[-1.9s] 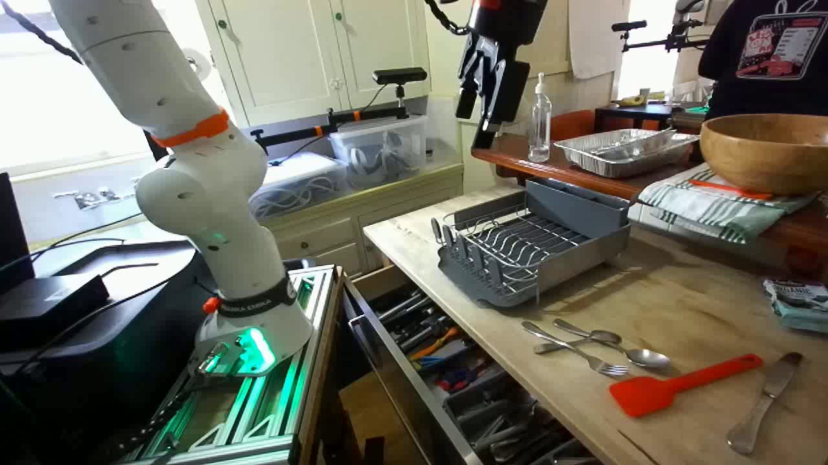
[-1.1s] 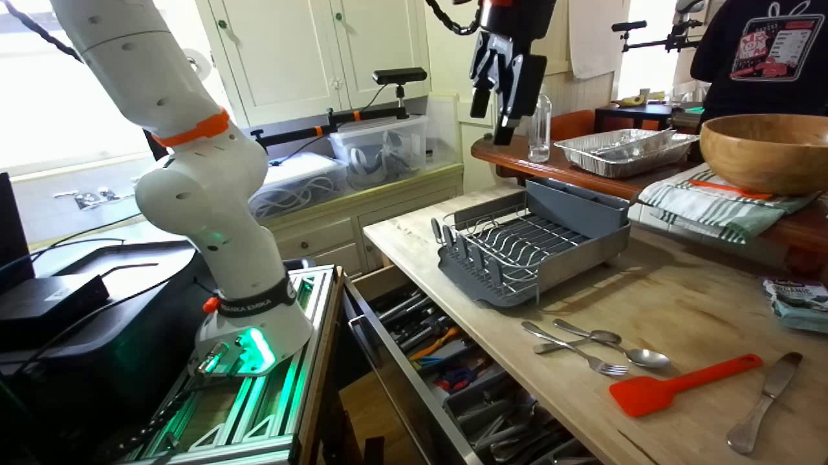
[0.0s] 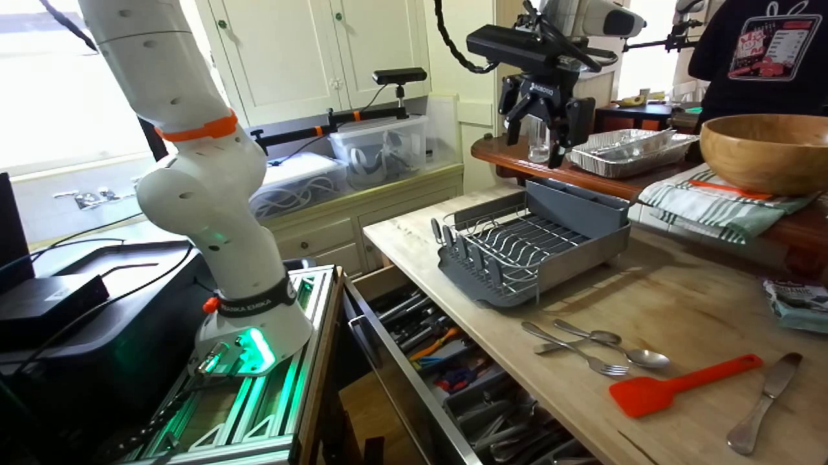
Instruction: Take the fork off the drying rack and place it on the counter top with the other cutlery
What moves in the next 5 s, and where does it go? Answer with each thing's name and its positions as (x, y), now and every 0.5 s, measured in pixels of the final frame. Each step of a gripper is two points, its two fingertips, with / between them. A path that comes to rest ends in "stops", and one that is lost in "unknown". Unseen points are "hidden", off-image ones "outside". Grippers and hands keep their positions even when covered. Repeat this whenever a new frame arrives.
gripper: (554, 168)/(514, 147) (609, 170)/(564, 153) (618, 186)/(576, 168) (619, 191)/(577, 173) (636, 191)/(598, 171) (643, 204)/(609, 181) (650, 211)/(617, 188) (651, 208)/(626, 192) (639, 201)/(633, 197) (658, 203)/(634, 190) (639, 209)/(609, 190)

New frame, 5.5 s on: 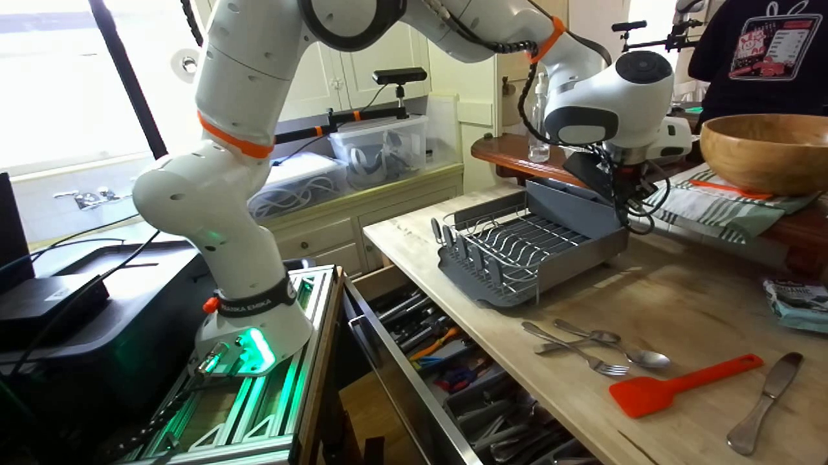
silver fork: hidden hidden hidden (626, 168) (631, 160) (632, 159) (628, 180) (620, 215) (604, 257) (594, 289) (594, 306)
gripper: (625, 203)/(614, 195) (624, 195)/(621, 193) (630, 185)/(626, 183) (646, 160)/(643, 157) (658, 134)/(654, 132) (659, 138)/(655, 135) (659, 165)/(656, 161) (653, 203)/(650, 199) (635, 251)/(633, 247) (625, 290)/(623, 285) (620, 308)/(619, 304)

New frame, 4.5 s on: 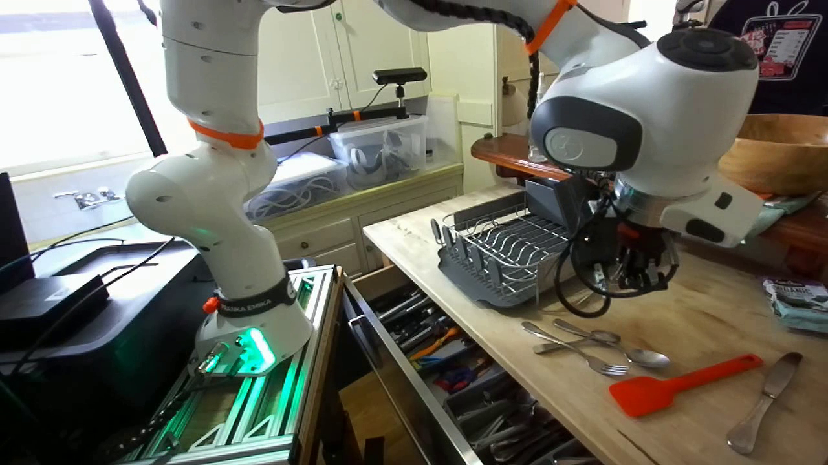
silver fork: (594, 288) (594, 305) (588, 311) (583, 316) (583, 321) (583, 326) (583, 330) (583, 333) (583, 337) stops
gripper: (625, 288)/(623, 283) (620, 308)/(618, 303) (624, 329)/(623, 324) (632, 341)/(630, 336) (631, 346)/(630, 342) (628, 351)/(627, 346) (624, 355)/(623, 350) (621, 358)/(620, 353) (601, 380)/(600, 368) (601, 386)/(599, 358) (618, 374)/(608, 327)

